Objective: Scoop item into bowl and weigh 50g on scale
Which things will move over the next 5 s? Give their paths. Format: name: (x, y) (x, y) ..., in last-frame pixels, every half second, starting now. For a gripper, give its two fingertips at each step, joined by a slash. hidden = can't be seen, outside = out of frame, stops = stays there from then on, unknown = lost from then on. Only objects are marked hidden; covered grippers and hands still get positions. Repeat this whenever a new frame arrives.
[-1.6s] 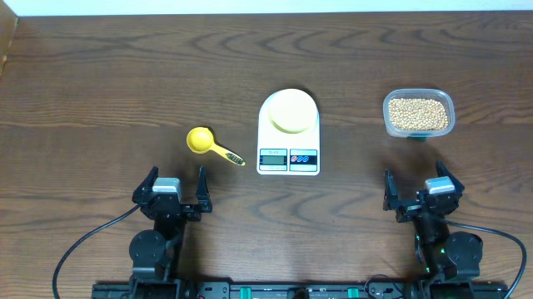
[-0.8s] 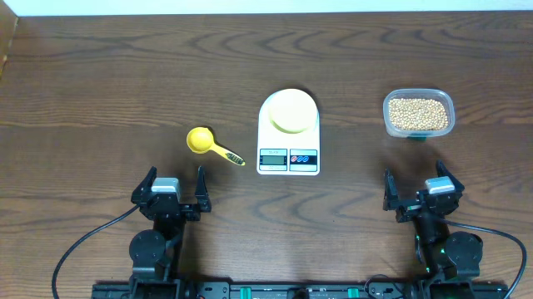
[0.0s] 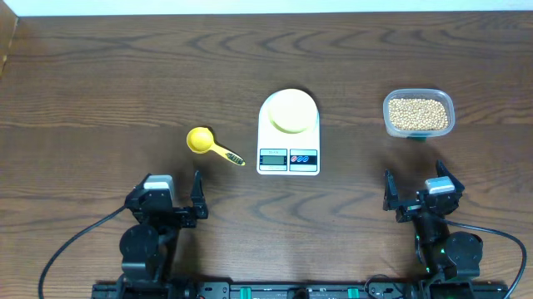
robot's left gripper: (153, 175)/(197, 175) (147, 172)/(193, 170) (141, 172)/(188, 166) (150, 172)/(197, 170) (178, 178)/(221, 183) (194, 181)/(233, 189) (162, 180)/(202, 170) (150, 167)/(190, 149) (137, 176)/(175, 153) (134, 176)/(172, 152) (146, 162)/(176, 141)

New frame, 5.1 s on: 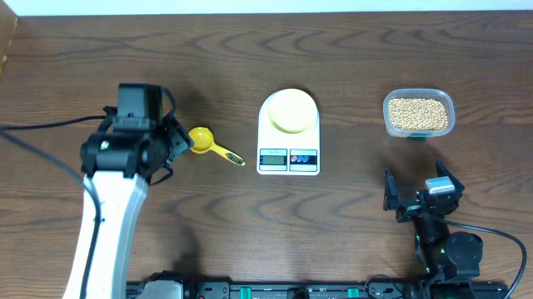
yellow measuring scoop: (211, 145) (211, 145) (211, 145) (212, 140) (201, 144) (186, 139) (186, 148) (191, 152) (196, 155) (204, 159) (213, 162)
robot's left gripper: (150, 157)/(178, 136) (169, 150)/(190, 132) (181, 153)/(195, 141) (189, 147)/(190, 146) (173, 147)/(174, 146) (154, 149)/(155, 147) (154, 155)/(155, 154) (154, 157)/(155, 156) (165, 163)/(166, 162) (176, 169)/(177, 168) (185, 170)/(186, 169)
robot's right gripper: (387, 171)/(434, 163) (387, 171)/(434, 163) (387, 171)/(434, 163) (387, 171)/(434, 163) (387, 171)/(434, 163) (387, 171)/(434, 163) (387, 171)/(434, 163) (380, 171)/(403, 170) (361, 187)/(372, 184) (352, 189)/(367, 191) (344, 191)/(352, 188)

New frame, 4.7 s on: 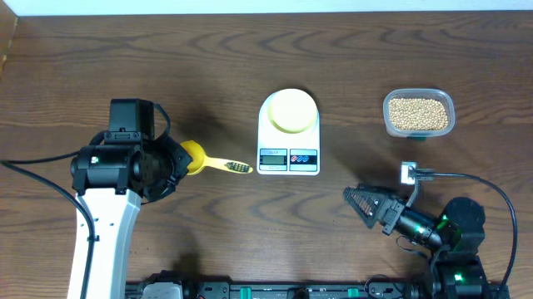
yellow measuring scoop: (207, 161) (217, 162) (222, 163) (227, 166) (249, 179) (263, 184) (269, 184) stops
robot's left gripper: (181, 170)/(182, 168) (191, 170)/(192, 169) (196, 171)/(197, 170) (199, 172)/(200, 171) (220, 183)/(221, 182) (238, 183)/(239, 182) (240, 183)/(241, 182) (239, 182)/(241, 181) (243, 184)/(244, 183) stops
robot's right gripper: (345, 192)/(355, 188) (340, 191)/(347, 181) (298, 200)/(307, 188) (278, 191)/(286, 180) (275, 194)/(280, 186) (276, 192)/(279, 188) stops

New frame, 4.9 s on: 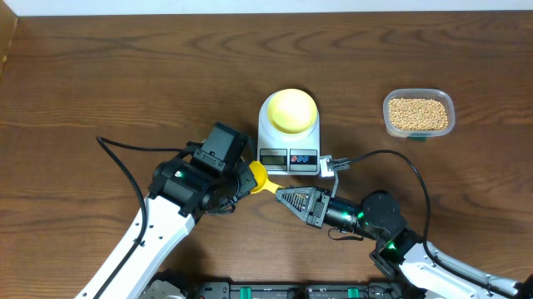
yellow measuring scoop: (270, 184) (270, 186) (269, 187) (269, 187) (277, 183) (309, 167) (361, 151) (394, 151) (416, 147) (420, 145) (421, 145)
robot's left gripper: (241, 185)/(243, 185) (241, 187)/(242, 186) (241, 187)/(242, 186) (241, 187)/(242, 186) (224, 185)/(243, 173) (197, 180)/(218, 167) (193, 186)/(217, 171) (229, 155)/(230, 155) (289, 158)/(291, 157) (295, 157)/(297, 157) (296, 154)/(297, 153)
robot's right gripper: (277, 192)/(278, 192) (277, 192)/(278, 192) (277, 192)/(278, 192) (278, 192)/(278, 192) (284, 190)/(284, 190) (317, 175)/(317, 175) (375, 155)/(375, 155) (402, 166)/(402, 166) (422, 161)/(422, 161) stops

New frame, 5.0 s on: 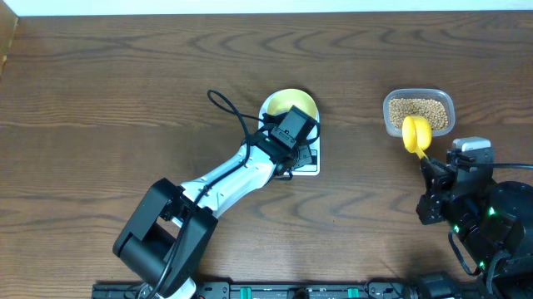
yellow measuring scoop: (421, 145) (421, 145) (421, 145) (420, 145) (417, 144) (415, 143) (404, 132) (386, 119) (387, 114) (391, 122) (394, 134)
robot's left gripper: (296, 154)/(297, 153) (296, 154)/(297, 153) (296, 154)/(297, 154) (297, 154)/(298, 154) (296, 157)/(297, 157) (291, 153)/(292, 153) (169, 122)/(174, 118) (89, 136)/(94, 129) (97, 113)/(113, 93) (130, 50)/(169, 46) (183, 126)/(217, 132)
robot's right gripper: (424, 160)/(424, 160) (424, 160)/(424, 160) (424, 160)/(424, 160) (424, 160)/(424, 160) (424, 160)/(424, 160) (424, 160)/(424, 160) (410, 145)/(410, 145) (384, 124)/(384, 124) (388, 124)/(388, 124) (390, 116)/(390, 116) (383, 140)/(383, 140)

